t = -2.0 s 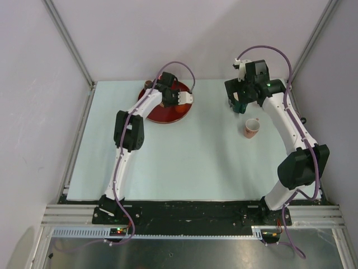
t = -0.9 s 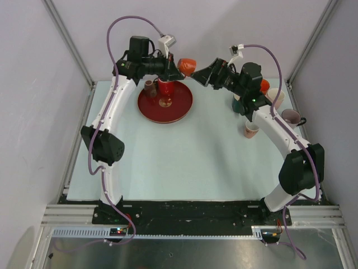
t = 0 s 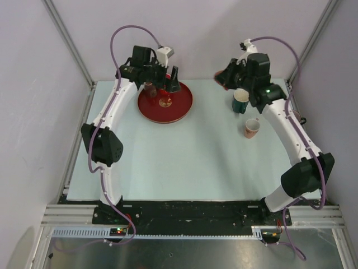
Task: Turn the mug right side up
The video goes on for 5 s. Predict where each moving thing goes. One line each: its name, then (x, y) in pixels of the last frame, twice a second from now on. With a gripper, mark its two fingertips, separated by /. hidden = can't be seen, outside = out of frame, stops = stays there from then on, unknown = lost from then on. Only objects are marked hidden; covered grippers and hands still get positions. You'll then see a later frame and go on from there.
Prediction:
small orange mug: (222, 79) (257, 104) (271, 119) (268, 122) stops
brown patterned mug: (150, 89) (150, 89) (150, 89) (150, 89) (150, 89) (150, 90) (150, 98) (149, 102) stops
robot's left gripper: (166, 82)/(180, 88) (150, 86)/(165, 95) (145, 78)/(157, 92) (138, 77)/(151, 88) (141, 77)/(156, 83) (145, 78)/(155, 89) (149, 88)/(154, 96) (149, 96)/(156, 108) (155, 82)/(162, 93) (154, 99)/(158, 109) (155, 102)/(155, 102)
robot's right gripper: (217, 77)/(218, 77) (267, 112)/(267, 112) (263, 119)/(264, 119) (260, 122)/(264, 123) (260, 120)/(270, 121) (265, 113)/(278, 113) (267, 115)/(280, 115) (267, 116)/(281, 116) (266, 119)/(280, 119) stops

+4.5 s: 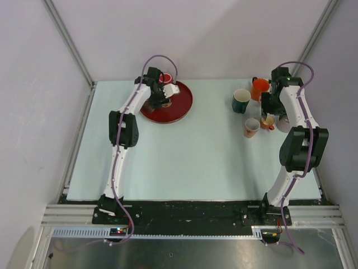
brown patterned mug: (149, 103) (148, 101) (150, 91) (163, 67) (172, 68) (203, 77) (222, 106) (229, 118) (233, 122) stops
red mug: (165, 85) (165, 85) (165, 85) (165, 85) (165, 85) (165, 85) (165, 85) (165, 85) (165, 85) (165, 88) (164, 95)
robot's left gripper: (154, 98)/(158, 109) (155, 102)/(155, 102) (157, 87)/(157, 87) (172, 50)/(172, 50) (184, 56)/(184, 56) (164, 52)/(179, 58) (131, 75)/(148, 80) (139, 74)/(154, 83) (166, 74)/(170, 91) (164, 83)/(165, 98) (165, 92)/(165, 106)
robot's right gripper: (266, 119)/(279, 119) (265, 119)/(279, 119) (267, 107)/(282, 107) (195, 83)/(208, 76) (173, 72)/(175, 70) (194, 75)/(195, 75) (218, 110)/(220, 110) (226, 126)/(227, 126) (223, 128)/(233, 126) (224, 128)/(236, 125) (226, 124)/(239, 121)

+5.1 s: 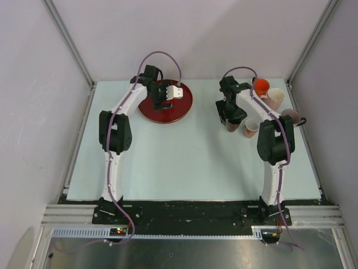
red mug: (164, 97) (164, 97) (165, 97) (167, 97) (169, 89) (174, 59) (186, 61) (203, 61) (215, 87) (221, 100) (221, 101)
robot's left gripper: (166, 95)/(166, 109) (154, 72)/(160, 87) (153, 89)/(154, 101) (160, 97)/(160, 98) (159, 94)/(160, 94) (165, 66)/(166, 66) (175, 71)/(176, 71) (138, 85)/(155, 90) (112, 109)/(129, 112) (110, 109)/(127, 113) (108, 108)/(126, 113)
robot's right gripper: (226, 124)/(239, 121) (223, 124)/(240, 119) (223, 123)/(240, 118) (224, 118)/(242, 112) (213, 105)/(231, 102) (182, 78)/(194, 81) (181, 64)/(182, 64) (197, 62)/(198, 62) (212, 98)/(212, 98) (217, 106)/(218, 105) (212, 104)/(226, 98)

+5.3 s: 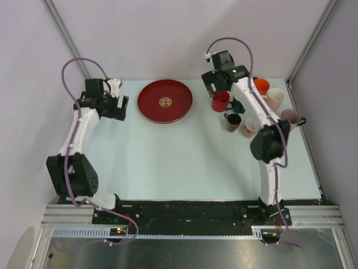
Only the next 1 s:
robot's left gripper: (106, 112)/(124, 116) (93, 134)/(115, 135) (97, 149)/(118, 146)
robot's right gripper: (214, 93)/(232, 85) (242, 127)/(263, 127) (248, 147)/(267, 150)

